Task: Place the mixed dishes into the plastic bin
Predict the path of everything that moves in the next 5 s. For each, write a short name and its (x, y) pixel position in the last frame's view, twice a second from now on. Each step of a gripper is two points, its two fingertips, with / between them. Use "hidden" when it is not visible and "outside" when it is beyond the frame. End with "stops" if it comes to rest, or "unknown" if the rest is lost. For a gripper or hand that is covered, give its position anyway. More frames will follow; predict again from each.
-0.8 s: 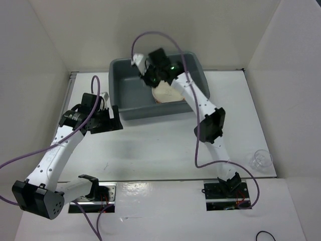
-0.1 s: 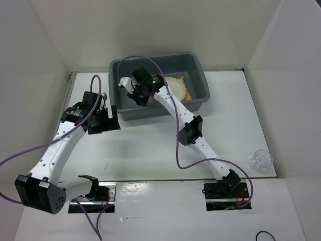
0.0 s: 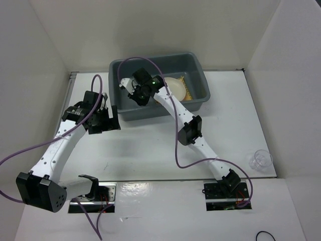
robot's left gripper: (102, 131)/(119, 128) (101, 130)/(118, 127) (97, 116)/(115, 112) (103, 115)/(120, 111) (108, 114)/(125, 111) (109, 114)/(126, 110) (110, 113)/(126, 110) (109, 115)/(125, 112) (108, 115)/(125, 111) (101, 114)/(119, 111) (92, 120)/(109, 113)
robot's right gripper: (139, 105)/(139, 104) (137, 105)/(141, 97) (169, 78)/(184, 67) (239, 130)/(256, 127) (242, 150)/(259, 150) (241, 153)/(257, 153) (240, 156)/(255, 155) (246, 157)/(251, 157) (249, 126)/(249, 126) (190, 64)/(190, 64) (157, 74)/(157, 74)

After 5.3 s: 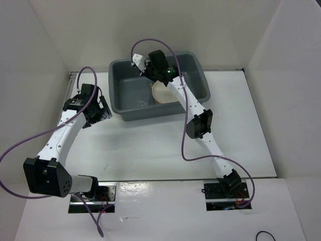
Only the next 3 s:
robot's left gripper: (91, 125)/(108, 117) (88, 131)/(105, 123) (87, 135)/(104, 126) (87, 135)/(104, 126) (88, 134)/(104, 125) (100, 101)/(115, 94) unknown
robot's right gripper: (149, 75)/(149, 75) (145, 82)/(145, 82) (147, 87)/(147, 87) (147, 88)/(147, 87) (145, 71)/(147, 67) (196, 75)/(205, 69) unknown

